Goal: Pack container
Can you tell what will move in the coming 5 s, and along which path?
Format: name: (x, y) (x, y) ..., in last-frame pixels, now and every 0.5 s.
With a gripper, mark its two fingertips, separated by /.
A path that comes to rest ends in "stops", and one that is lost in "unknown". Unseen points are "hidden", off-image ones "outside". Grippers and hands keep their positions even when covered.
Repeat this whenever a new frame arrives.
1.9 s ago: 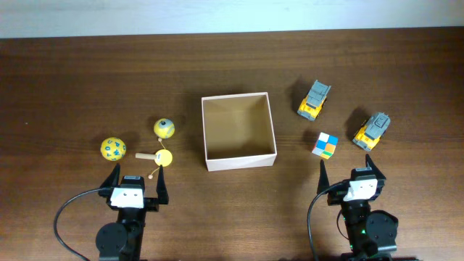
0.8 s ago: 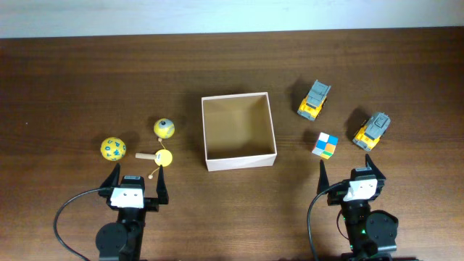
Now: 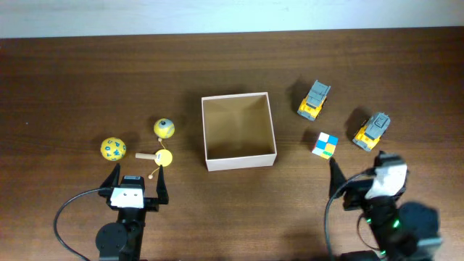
robot's right gripper: (331, 157)/(374, 152) (307, 122)/(344, 116) (305, 96)/(338, 102) (301, 89)/(331, 100) (303, 89)/(331, 103) (303, 91)/(329, 103) (303, 94)/(324, 103) (307, 92)/(328, 101) (312, 92)/(330, 100) (310, 98)/(324, 104) (311, 99)/(323, 102)

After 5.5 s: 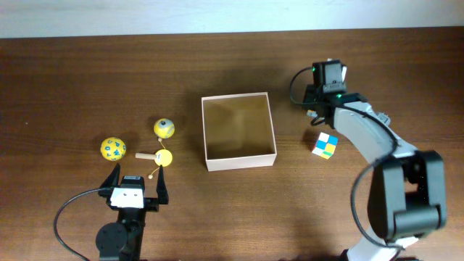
yellow and grey toy dump truck: (319, 100) (288, 106) (257, 113) (225, 119) (223, 118) (220, 120) (218, 123) stops
robot's right gripper: (314, 96)/(326, 99) (303, 78)/(316, 80) (242, 100)/(255, 97) (218, 118)/(230, 115) (216, 116)/(228, 113) (212, 119)/(223, 116) (209, 121)/(223, 117) (207, 120)/(224, 116) (216, 115)/(233, 110) (231, 120)/(247, 116) (230, 117)/(245, 114)

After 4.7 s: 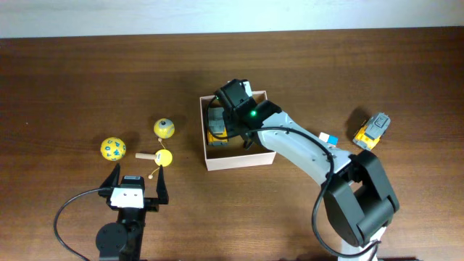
robot's right gripper: (233, 118)/(248, 115) (229, 119)/(244, 116) (223, 116)/(240, 113) (227, 121)/(243, 117) (228, 119)/(245, 115) (225, 120)/(241, 116) (222, 121)/(238, 117) (228, 121)/(245, 116) (235, 109)/(254, 104) (245, 118)/(265, 113) (241, 103)/(263, 99)

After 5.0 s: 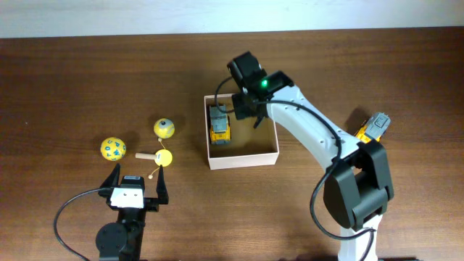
yellow and grey toy tanker truck: (371, 131) (371, 131) (371, 131) (371, 131) (371, 131) (371, 132) (370, 132) (368, 130) (364, 129) stops
robot's right gripper: (241, 105)/(263, 101) (302, 84)/(330, 88) (360, 102)/(384, 115) (360, 118)/(382, 133) (367, 115)/(390, 132) (359, 125)/(382, 142) (360, 119)/(383, 134) (365, 121)/(379, 131) (359, 121)/(373, 130) (361, 106)/(377, 115) (362, 108)/(383, 118)

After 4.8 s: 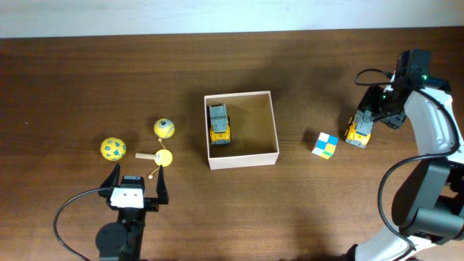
yellow and grey toy tanker truck: (361, 128) (361, 128) (361, 128) (361, 128) (360, 128) (360, 126) (359, 125) (360, 113) (323, 88) (300, 98) (277, 107)
robot's right gripper: (362, 108)/(382, 118) (357, 112)/(382, 121) (348, 117)/(373, 124) (350, 118)/(372, 123) (349, 120)/(371, 124) (354, 119)/(366, 121) (352, 119)/(364, 122) (351, 105)/(364, 108) (309, 80)/(322, 80) (252, 89)/(264, 85) (245, 95)/(259, 91)

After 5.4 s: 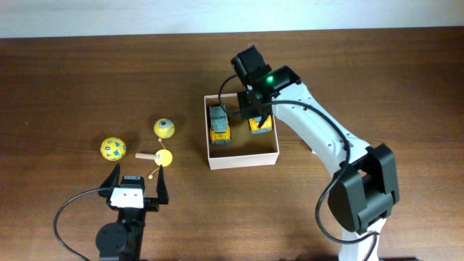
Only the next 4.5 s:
yellow and grey toy dump truck: (220, 125) (220, 125) (220, 125) (220, 125) (220, 125) (220, 125) (220, 125) (220, 125) (225, 124) (229, 123)
yellow and grey toy tanker truck: (259, 115) (257, 117) (254, 119) (252, 121) (252, 121) (252, 121) (252, 121) (254, 121) (260, 121) (267, 122)
robot's right gripper: (249, 109)/(262, 106) (246, 112)/(259, 109) (244, 113)/(262, 110) (242, 115)/(262, 111) (225, 115)/(235, 112) (227, 112)/(227, 111) (231, 109)/(231, 109) (233, 116)/(233, 116) (243, 120)/(243, 120) (255, 115)/(255, 115)

